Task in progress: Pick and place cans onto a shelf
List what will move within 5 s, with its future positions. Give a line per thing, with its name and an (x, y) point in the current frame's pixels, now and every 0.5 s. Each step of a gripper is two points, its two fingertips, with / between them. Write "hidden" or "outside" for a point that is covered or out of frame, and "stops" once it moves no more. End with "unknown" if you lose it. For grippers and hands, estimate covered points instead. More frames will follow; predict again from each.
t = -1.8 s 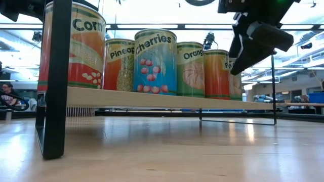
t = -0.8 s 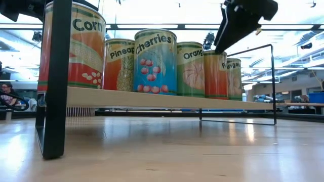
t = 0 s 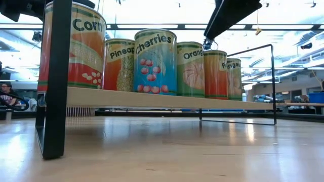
corn can: (72, 47) (72, 47) (72, 47) (72, 47) (72, 47) (72, 47) (75, 48) (85, 51) (93, 53) (99, 55) (102, 55)
robot's left gripper: (107, 28)/(96, 8) (106, 11)/outside outside outside outside outside outside outside (54, 12)/outside (73, 21)/outside (77, 22)/outside
robot's right gripper: (208, 39)/(205, 36) (207, 38)/(204, 36) (205, 39)/(202, 31) (198, 33)/(199, 26) (195, 30)/(198, 25) (197, 28)/(199, 23) stops

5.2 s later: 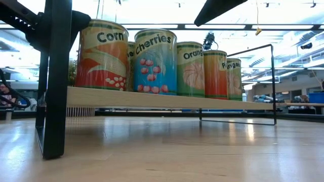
corn can: (102, 55) (102, 55) (105, 56) (108, 56) stops
robot's left gripper: (81, 23)/outside (76, 21)/outside (92, 29)/outside (36, 29)/outside outside outside outside outside (83, 21)/(65, 0) (83, 36)/(74, 21) (82, 39)/(65, 26)
robot's right gripper: (195, 26)/(197, 22) (195, 26)/(197, 22) (195, 26)/(197, 22) (196, 23)/(198, 20) (204, 6)/(203, 7) outside (238, 6)/(230, 15) (247, 2)/(238, 16) (254, 14)/(249, 27) (259, 18)/(254, 31) (253, 32)/(251, 44)

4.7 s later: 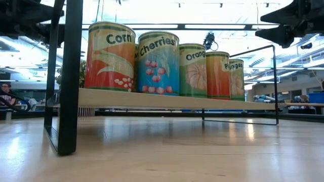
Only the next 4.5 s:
robot's left gripper: (81, 30)/(66, 14) (82, 38)/(65, 28) (84, 38)/(71, 28) stops
robot's right gripper: (258, 20)/(254, 33) (251, 37)/(249, 48) (256, 25)/(248, 39) (254, 18)/(250, 34) stops

